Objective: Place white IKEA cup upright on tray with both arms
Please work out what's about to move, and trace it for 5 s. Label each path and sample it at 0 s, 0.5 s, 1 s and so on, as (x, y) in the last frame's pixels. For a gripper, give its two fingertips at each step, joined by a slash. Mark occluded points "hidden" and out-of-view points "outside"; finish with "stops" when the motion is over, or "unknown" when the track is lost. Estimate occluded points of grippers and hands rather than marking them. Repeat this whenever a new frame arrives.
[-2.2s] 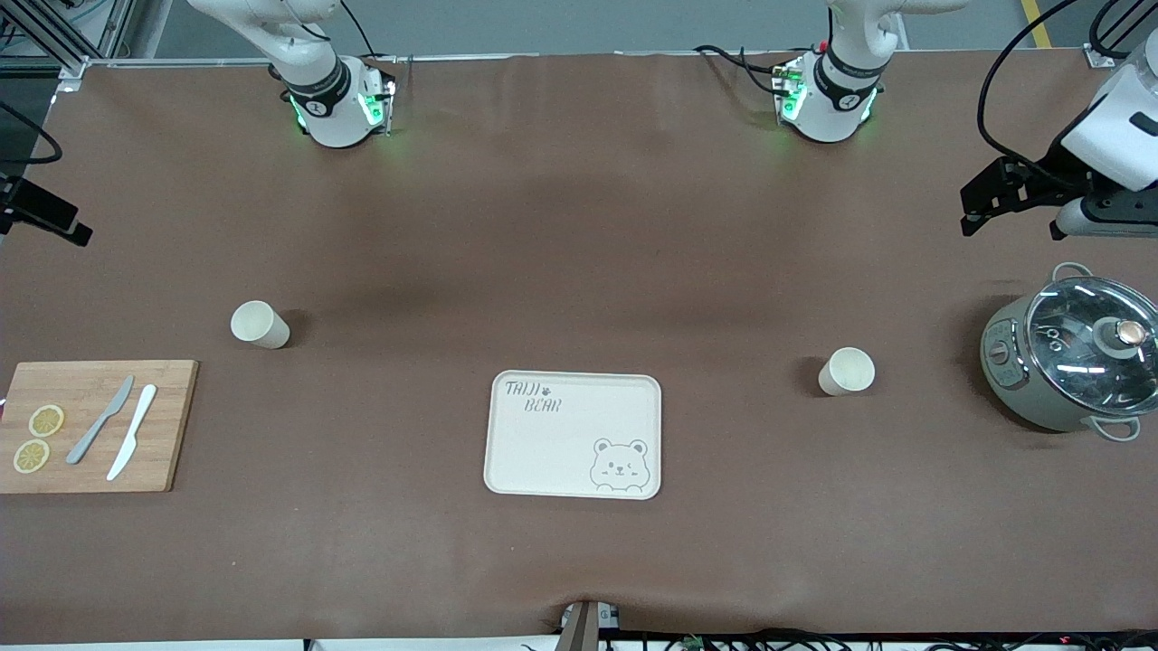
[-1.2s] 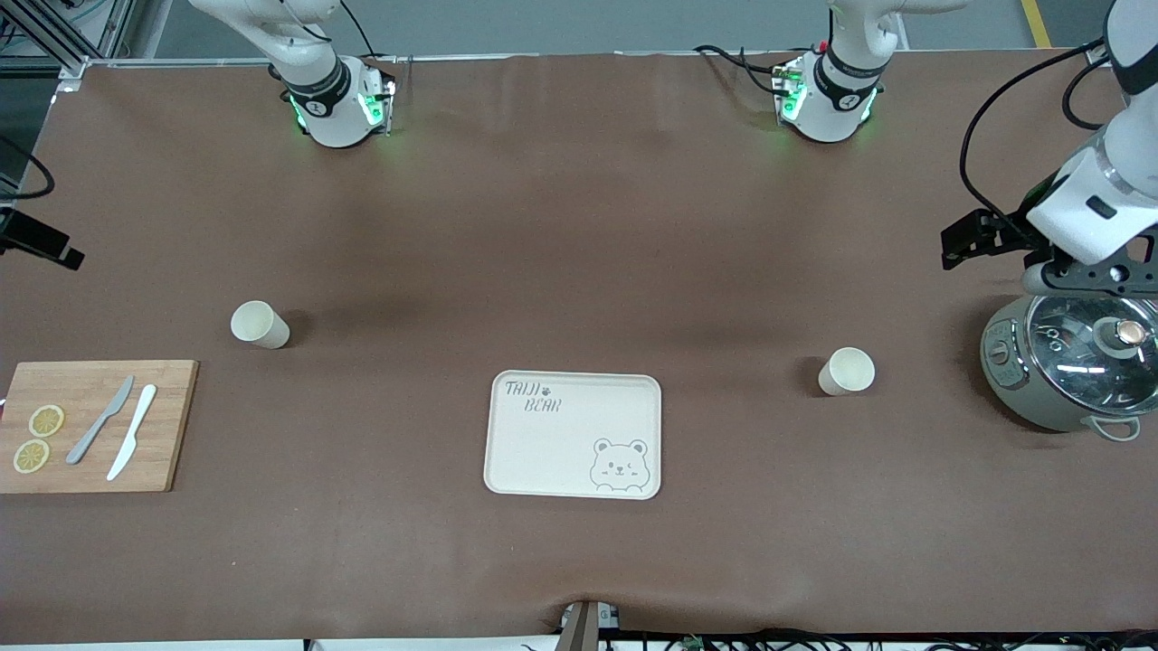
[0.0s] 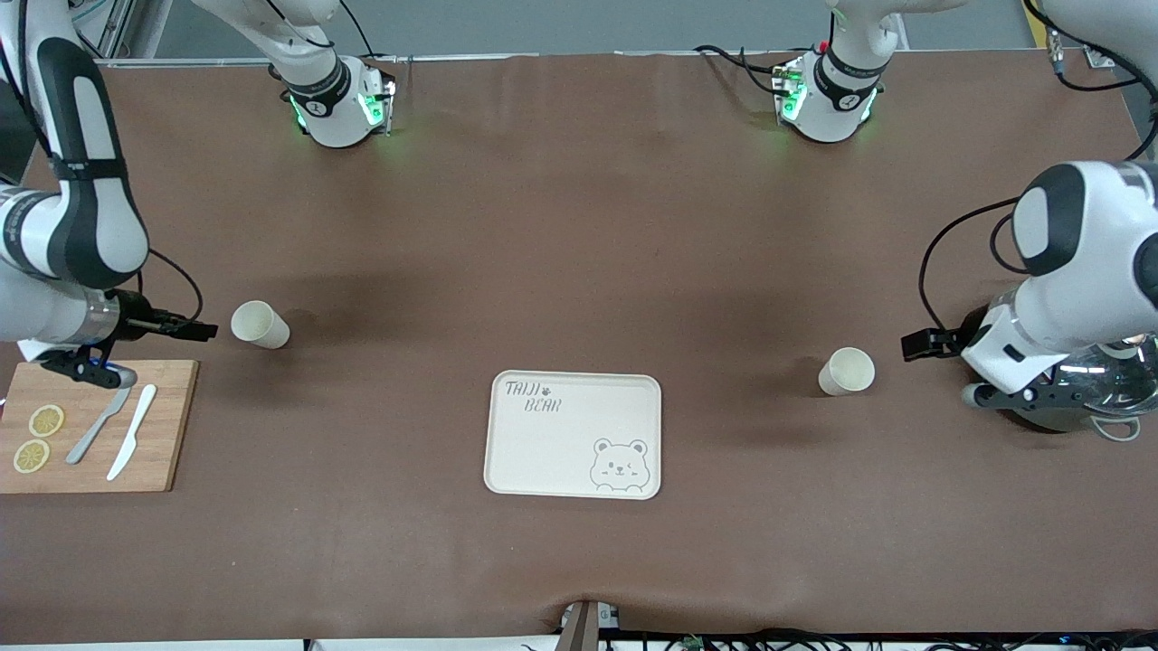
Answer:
white cup: (259, 324) (259, 324) (259, 324) (262, 326) (271, 340) (346, 355) (446, 369) (494, 376) (510, 387) (519, 393) (519, 396)
white cup: (845, 371) (845, 371) (845, 371) (844, 371) (841, 374) (819, 379) (783, 385) (740, 388) (706, 391) (673, 392) (644, 392)
robot's left gripper: (907, 356)/(967, 356) (874, 376)/(926, 374) (849, 371)/(887, 371) (854, 370)/(869, 369) (860, 373)/(862, 373) (844, 382)/(845, 382) (801, 384)/(803, 384) (755, 385)/(757, 385) (723, 387)/(725, 387) (690, 387)/(692, 386) (660, 388)/(661, 387)
robot's right gripper: (166, 316)/(212, 330) (208, 304)/(246, 316) (227, 310)/(247, 317) (242, 318)/(244, 318) (244, 331)/(246, 332) (322, 346)/(323, 347) (435, 357)/(436, 358) (509, 371)/(510, 373) (510, 384)/(512, 386) (492, 372)/(516, 401) (415, 354)/(452, 397)

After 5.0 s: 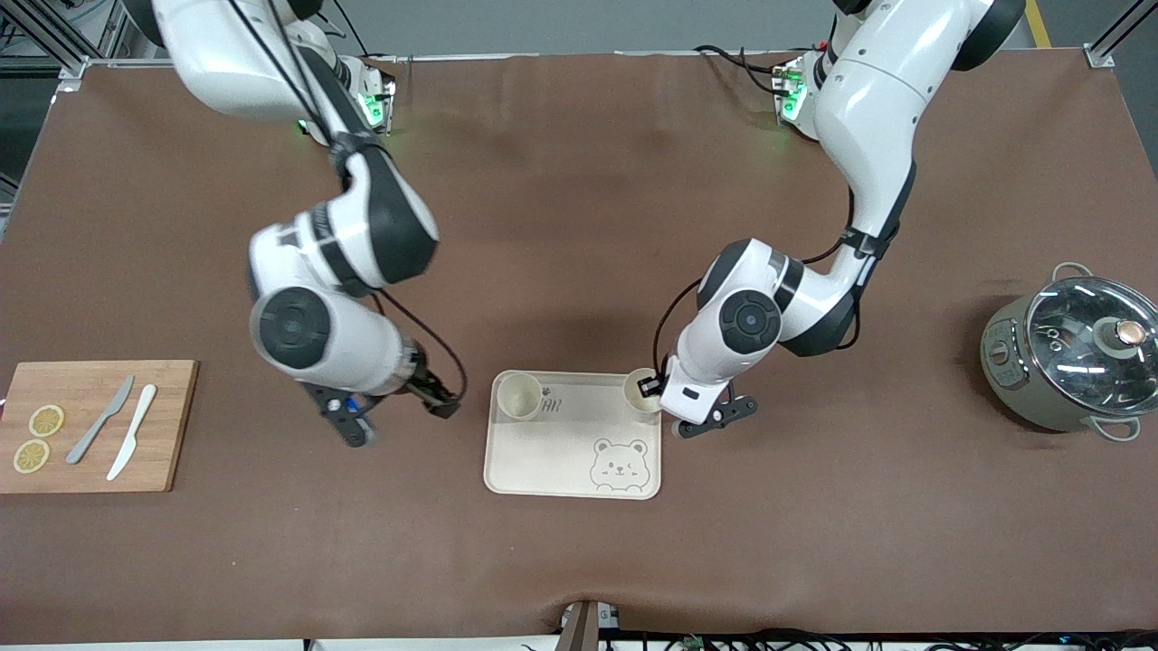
robot's left gripper: (660, 388)/(661, 387) (654, 396)/(656, 395) (646, 411)/(676, 400) (736, 441)/(787, 421) (861, 431)/(916, 405) (923, 395)/(991, 379) (978, 381)/(1053, 371) (1016, 368)/(1099, 368) (989, 332)/(1074, 335) (1015, 271)/(1100, 270) (966, 220)/(1044, 223)
robot's right gripper: (415, 354)/(452, 397) (293, 344)/(340, 382) (189, 311)/(247, 337) (77, 268)/(145, 281) (15, 231)/(92, 232) (15, 226)/(93, 227) (12, 228)/(91, 229) (5, 227)/(83, 228) stops

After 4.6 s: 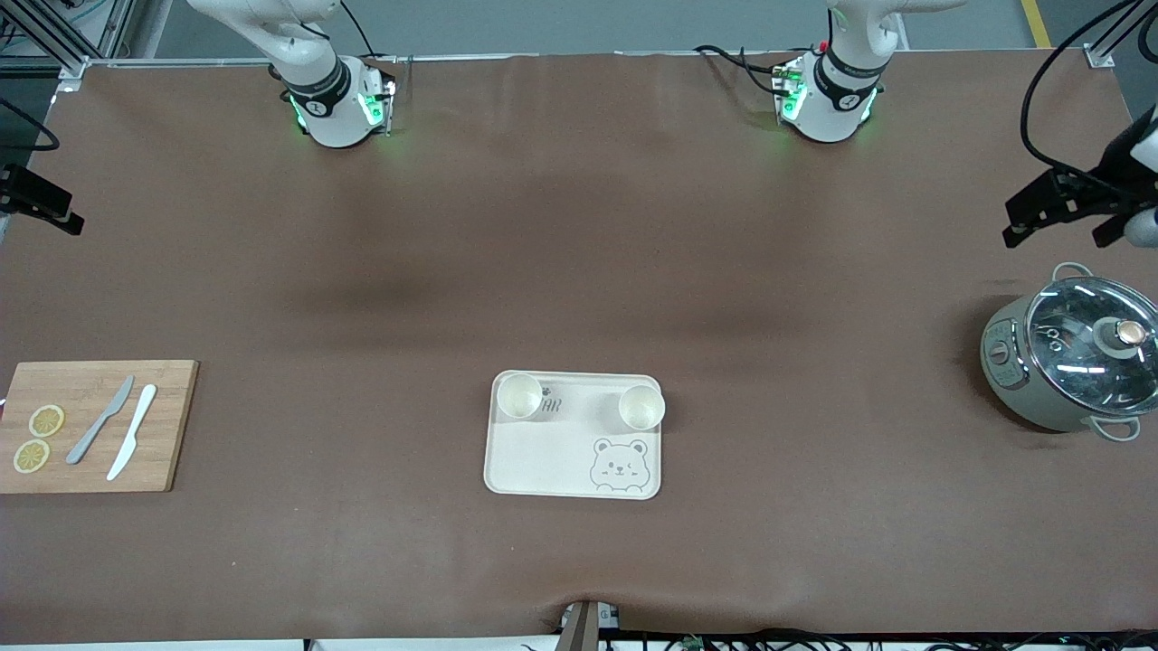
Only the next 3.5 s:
robot's left gripper: (1008, 243)/(1090, 243) (965, 219)/(1043, 221) (971, 219)/(1050, 221) (977, 220)/(1055, 217) (984, 221)/(1062, 217) (985, 222)/(1063, 218) (991, 225)/(1070, 221) (991, 229)/(1070, 225)

